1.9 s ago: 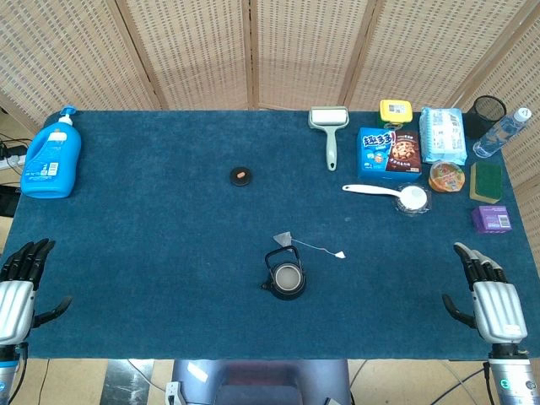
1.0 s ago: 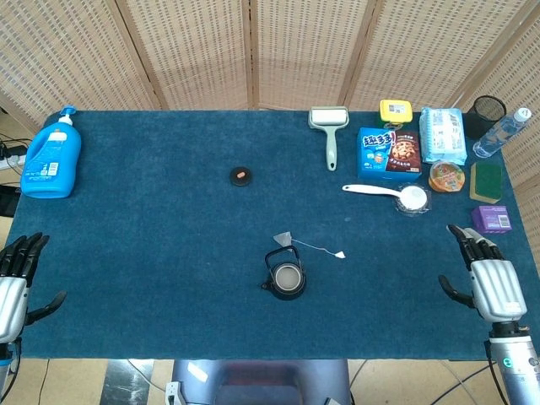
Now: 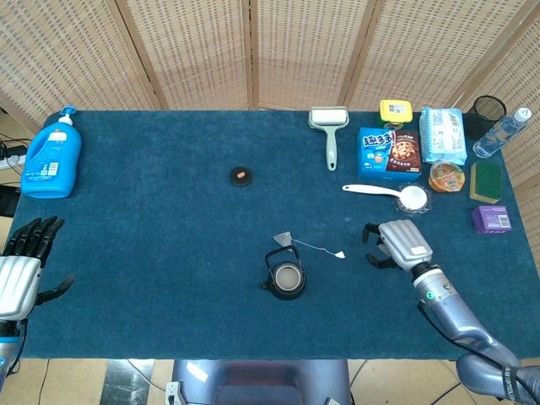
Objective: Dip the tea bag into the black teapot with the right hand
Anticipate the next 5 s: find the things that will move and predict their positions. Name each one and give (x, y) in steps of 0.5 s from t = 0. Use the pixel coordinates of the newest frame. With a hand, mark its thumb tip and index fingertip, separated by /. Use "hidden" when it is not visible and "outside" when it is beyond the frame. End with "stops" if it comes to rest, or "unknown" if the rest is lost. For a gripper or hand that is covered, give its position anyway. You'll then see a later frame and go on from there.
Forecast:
right robot hand: (368, 256)/(364, 241) (353, 259)/(350, 246) (342, 263)/(339, 250) (339, 262)/(336, 251) (339, 260)/(337, 251) (340, 259)/(339, 251) (341, 258)/(341, 251) (341, 256)/(341, 251) (342, 255)/(341, 250) stops

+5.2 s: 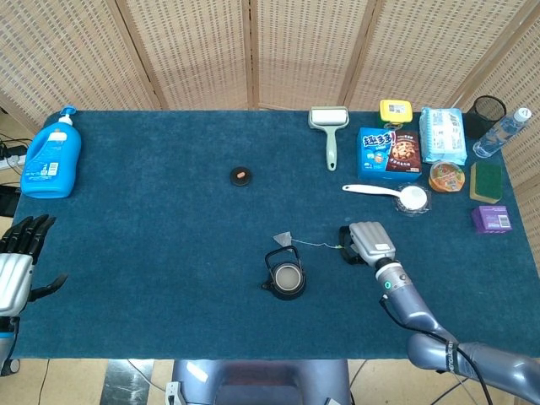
tea bag with string and tag: (284, 240) (298, 246) (308, 253) (312, 263) (315, 278) (298, 274) (304, 292) (295, 282) (286, 273) (290, 278) (290, 278)
left robot hand: (67, 274)/(56, 217) (69, 277)/(58, 220) (72, 281)/(62, 225) (74, 284)/(65, 228) (70, 285)/(61, 229) (67, 285)/(55, 230) (63, 285)/(52, 230) stops
right robot hand: (343, 249)/(342, 245) (343, 245)/(343, 241) (342, 245)/(342, 240) (336, 249)/(336, 244) (324, 260)/(323, 255) (318, 267)/(317, 262) (310, 268)/(309, 263) (307, 264)/(307, 259) (306, 263)/(306, 258) (314, 270)/(314, 264) (336, 284)/(331, 275)

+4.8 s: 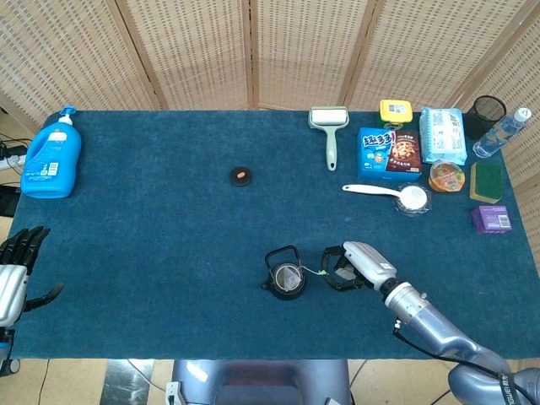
left robot hand: (62, 284)/(50, 229) (62, 281)/(49, 225) (58, 279)/(45, 224) (56, 279)/(42, 223) (53, 280)/(39, 223) (48, 282)/(32, 226) (47, 283)/(31, 227) (51, 282)/(37, 226) (55, 282)/(43, 226) (60, 282)/(48, 225) (62, 280)/(47, 226)
right robot hand: (325, 275)/(324, 270) (352, 297)/(342, 282) (344, 303)/(324, 284) (333, 304)/(305, 283) (317, 297)/(289, 278) (315, 290)/(288, 273) (309, 295)/(283, 277) (313, 295)/(286, 273) (333, 282)/(308, 254) (370, 251)/(351, 219) (429, 242)/(422, 210)

